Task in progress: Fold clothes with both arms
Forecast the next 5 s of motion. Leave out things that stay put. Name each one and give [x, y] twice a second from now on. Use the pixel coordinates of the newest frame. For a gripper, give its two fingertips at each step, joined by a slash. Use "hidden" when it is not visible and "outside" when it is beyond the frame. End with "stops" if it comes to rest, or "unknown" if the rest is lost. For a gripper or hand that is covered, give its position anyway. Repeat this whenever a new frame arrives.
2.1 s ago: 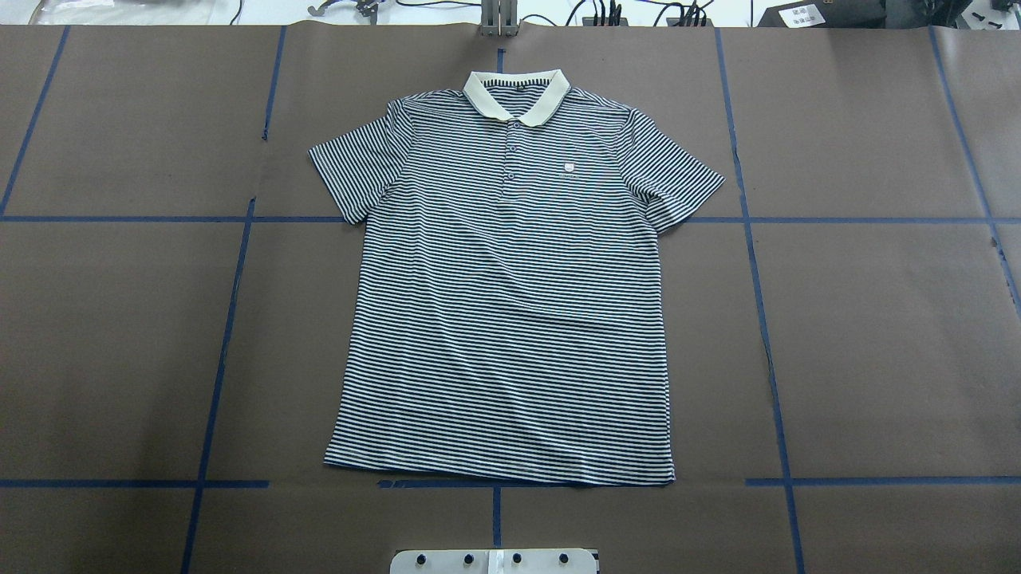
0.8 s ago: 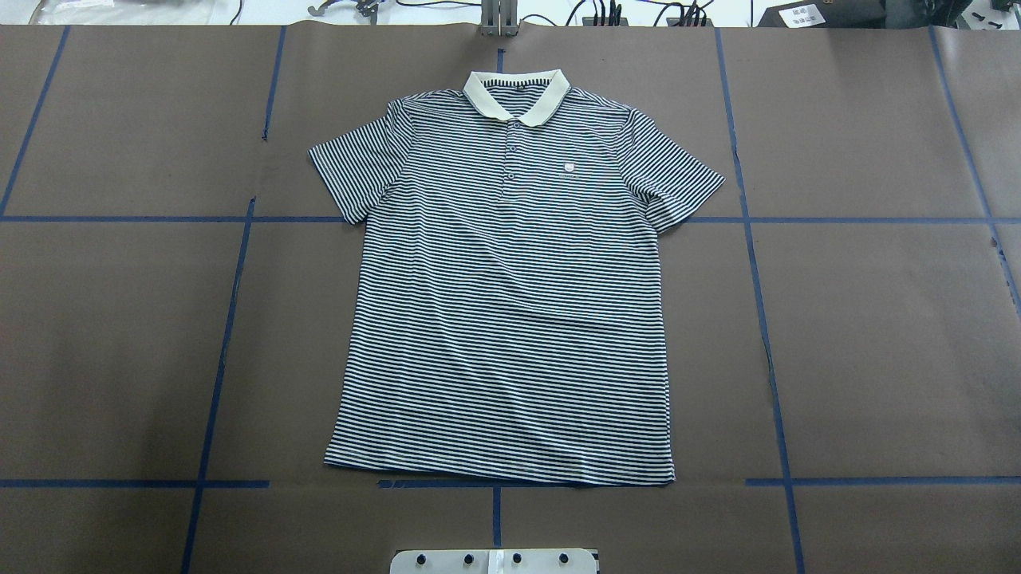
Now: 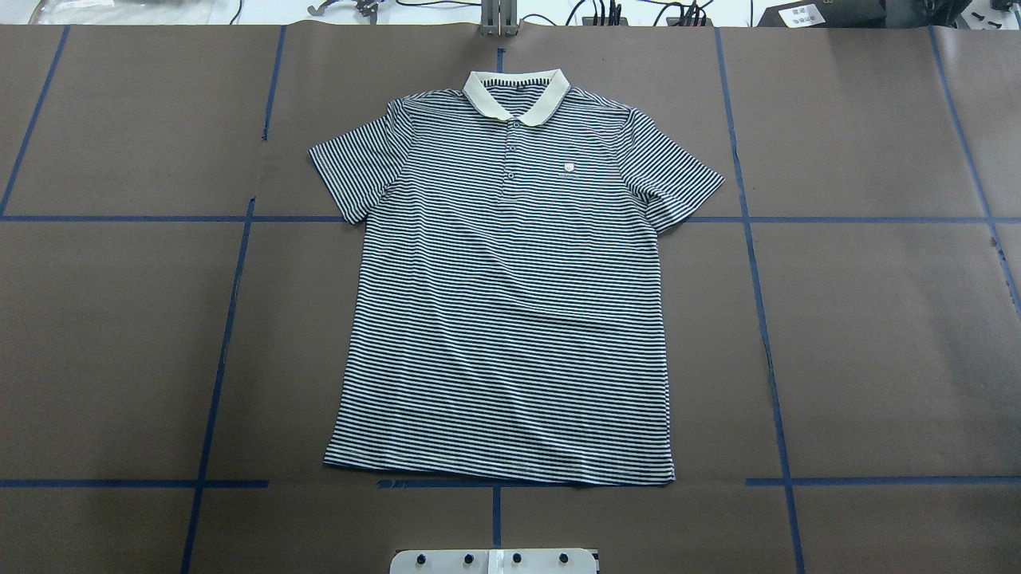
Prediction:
robot's left gripper: outside outside/[24, 54] [113, 47]/[161, 70] [196, 67]/[246, 82] [219, 80]/[269, 96] stops
robot's right gripper: outside [976, 70]/outside [825, 56]/[882, 57] [708, 70]/[763, 81] [684, 126]/[729, 131] [697, 155]/[733, 155] [705, 166]/[737, 166] [705, 171]/[737, 171] [705, 173]/[735, 173] [702, 181]/[732, 181] [704, 184]/[731, 184]

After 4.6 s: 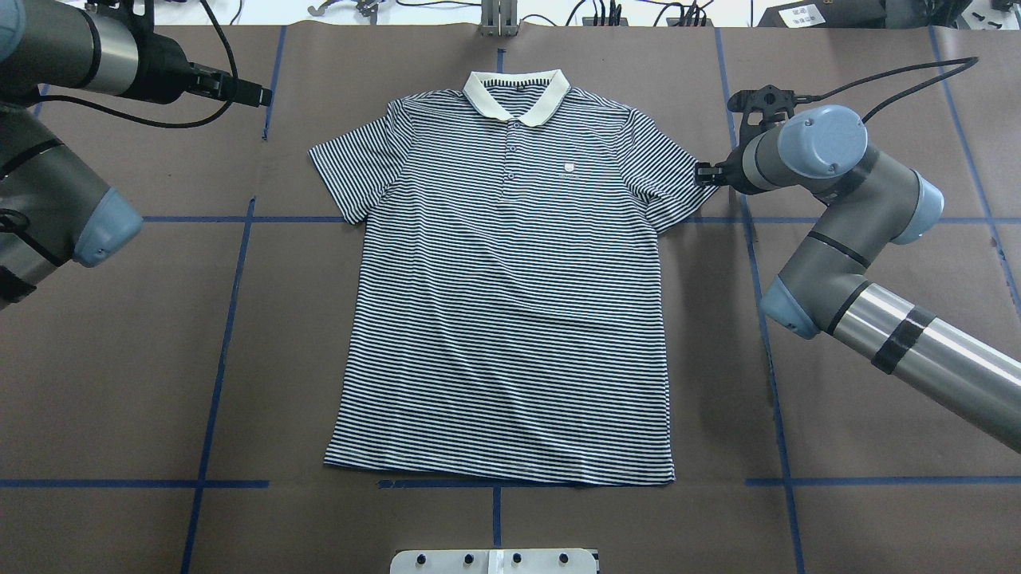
robot's right gripper: [702, 182]/[732, 182] [704, 184]/[730, 184] [713, 180]/[713, 180] [693, 161]/[693, 161] [617, 152]/[618, 153] [577, 154]/[578, 154] [568, 156]/[572, 158] [559, 127]/[603, 135] [576, 133]/[629, 139] [593, 146]/[631, 151] [610, 159]/[646, 163]

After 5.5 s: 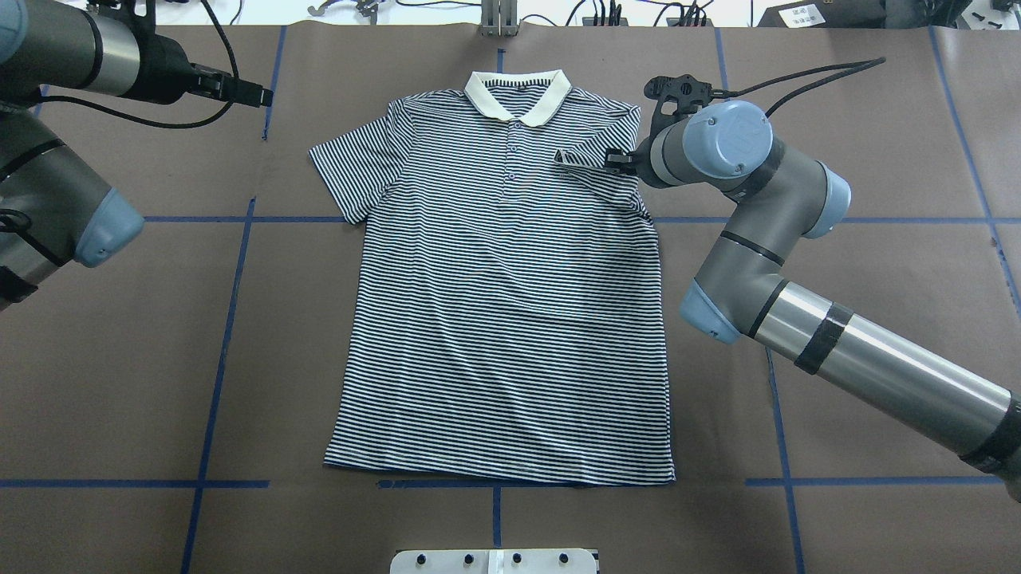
robot's left gripper: [221, 84]/[271, 99] [221, 84]/[271, 99] [220, 85]/[270, 100] [220, 86]/[270, 101] [221, 87]/[271, 102] [224, 83]/[274, 96] [257, 107]/[299, 110] [276, 125]/[316, 127] [288, 132]/[323, 134] [299, 144]/[332, 145] [305, 146]/[336, 147]
robot's right gripper: [617, 169]/[643, 173] [628, 170]/[629, 171] [625, 181]/[625, 181] [599, 198]/[608, 198] [574, 194]/[628, 198] [651, 128]/[711, 127] [734, 98]/[792, 93] [742, 99]/[801, 95] stops

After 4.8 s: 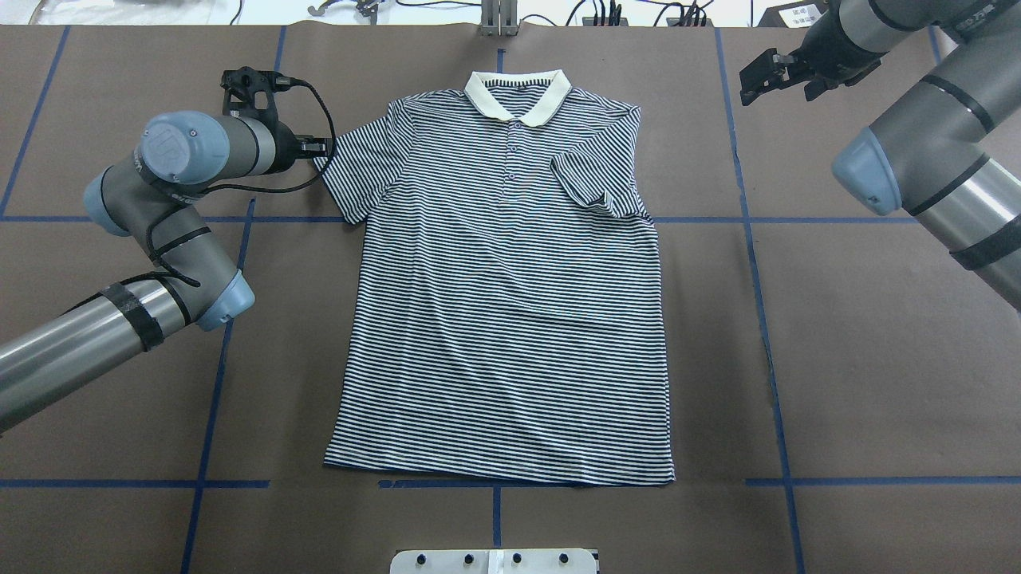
robot's left gripper: [302, 146]/[334, 148] [307, 146]/[336, 147] [310, 149]/[337, 150] [326, 150]/[328, 150] [345, 138]/[346, 138] [411, 133]/[411, 133] [452, 145]/[453, 145] [455, 144]/[480, 144] [412, 162]/[470, 167] [358, 240]/[417, 246] [335, 382]/[388, 382]
robot's right gripper: [744, 100]/[803, 96] [745, 100]/[804, 95] [745, 100]/[804, 95] [746, 101]/[805, 97] [747, 101]/[806, 97] [749, 101]/[808, 96] [752, 101]/[812, 97] [744, 106]/[804, 102] [653, 167]/[714, 171] [583, 325]/[646, 336] [582, 403]/[646, 418]

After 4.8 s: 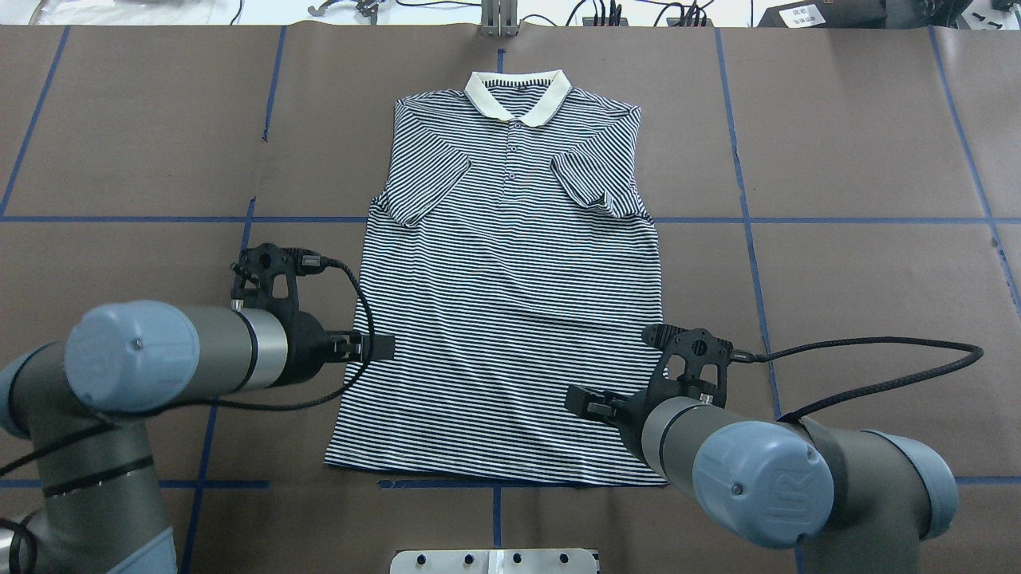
robot's left gripper: [334, 334]/[392, 338] [333, 424]/[372, 421] [325, 431]/[363, 428] [324, 434]/[359, 432] [328, 442]/[363, 440] [337, 448]/[361, 447] [353, 448]/[354, 448] [370, 447]/[371, 447] [382, 445]/[382, 445] stops
robot's right gripper: [581, 392]/[644, 407] [583, 405]/[649, 421] [584, 403]/[649, 419] [584, 404]/[649, 419] [584, 404]/[649, 420] [584, 403]/[649, 419] [584, 403]/[648, 418] [602, 426]/[662, 437] [636, 442]/[679, 449] [648, 447]/[684, 452] [649, 450]/[682, 455]

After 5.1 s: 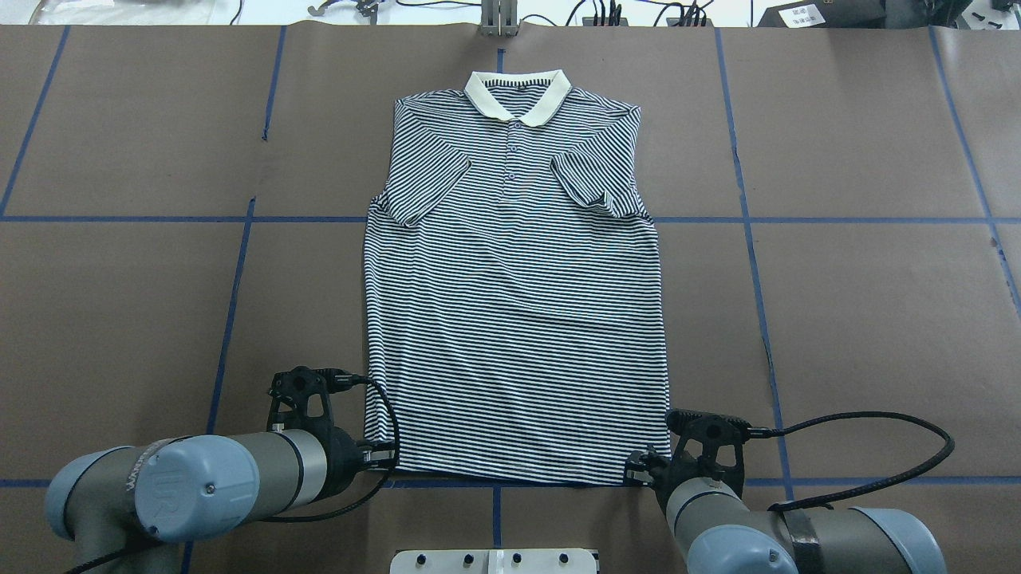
striped polo shirt: [515, 289] [516, 289] [518, 288] [525, 299] [530, 344] [523, 280] [512, 251] [508, 236] stops
robot's left gripper: [386, 447]/[387, 447] [387, 447]/[388, 447] [393, 446]/[394, 446] [399, 457]/[400, 457] [358, 423]/[359, 423] [357, 289]/[358, 289] [339, 168]/[341, 168] [347, 120]/[348, 120] [356, 124]/[356, 124] [363, 148]/[377, 149] [321, 159]/[372, 168]
robot's right gripper: [649, 452]/[681, 456] [650, 456]/[674, 460] [658, 457]/[658, 457] [673, 449]/[674, 449] [736, 443]/[737, 443] [705, 311]/[705, 311] [671, 188]/[672, 188] [647, 139]/[647, 139] [639, 129]/[639, 129] [640, 147]/[643, 147] [640, 132]/[685, 136]

